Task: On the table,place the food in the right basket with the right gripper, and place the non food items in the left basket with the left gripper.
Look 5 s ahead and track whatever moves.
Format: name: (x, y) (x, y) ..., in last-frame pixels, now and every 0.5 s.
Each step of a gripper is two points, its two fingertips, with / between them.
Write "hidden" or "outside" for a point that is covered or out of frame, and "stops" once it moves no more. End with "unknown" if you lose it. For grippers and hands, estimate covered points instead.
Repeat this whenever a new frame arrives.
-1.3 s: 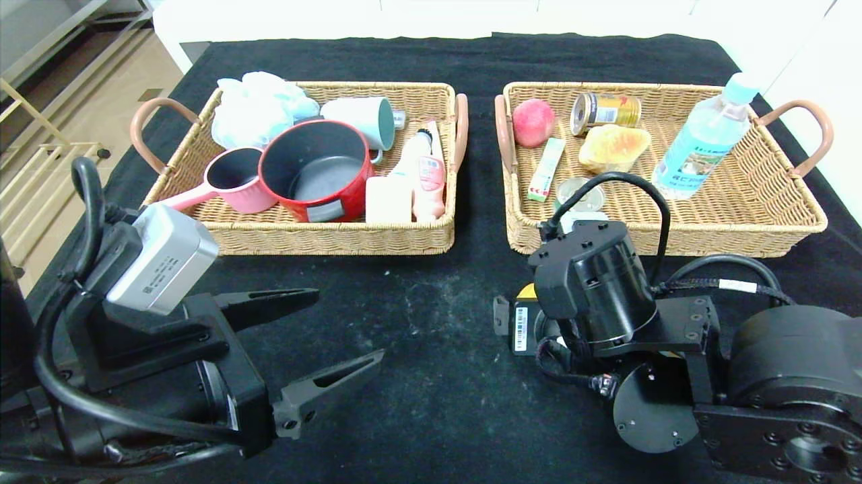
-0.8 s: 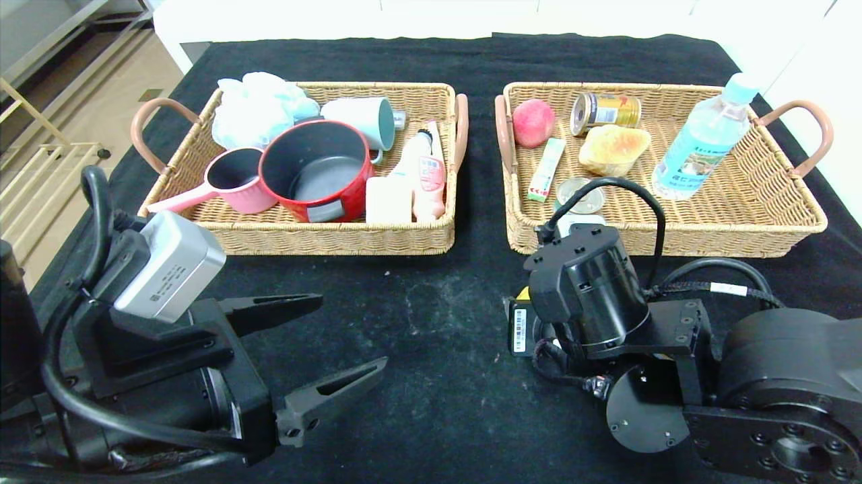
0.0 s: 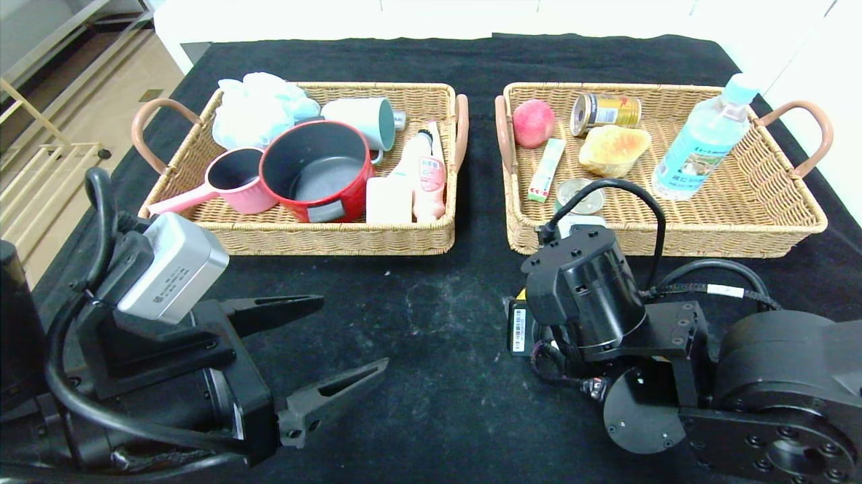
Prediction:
yellow lemon: (541, 312) (546, 304) (574, 264) (597, 224) (587, 192) (577, 161) (572, 169) (561, 197) (552, 200) stops
robot's left gripper: (326, 304)/(388, 369) (328, 307)/(390, 372) (329, 308)/(390, 373) (326, 306)/(388, 371) (325, 305)/(387, 370) (325, 306)/(387, 371) (325, 306)/(387, 371) (325, 306)/(387, 372) (325, 307)/(387, 373) (323, 305)/(385, 371) (262, 285)/(331, 343)
robot's right gripper: (509, 316)/(559, 315) (513, 307)/(565, 304) (536, 276)/(592, 267) (557, 234)/(616, 221) (554, 162)/(611, 156) (547, 162)/(598, 157) (543, 164)/(595, 160) (534, 168)/(601, 162) (531, 165)/(605, 159) (535, 180)/(615, 169) (592, 230)/(675, 195)

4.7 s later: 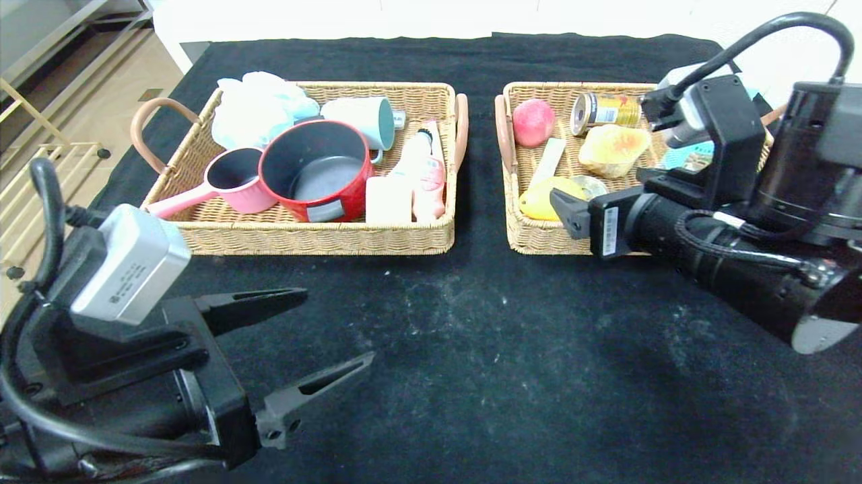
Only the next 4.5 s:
robot's left gripper: (309, 297)/(373, 363) (209, 300)/(280, 353) (67, 362)/(148, 423) outside outside outside outside outside outside outside
robot's right gripper: (551, 199)/(633, 177) (646, 262)/(725, 218) (800, 336)/outside outside outside outside outside outside outside outside

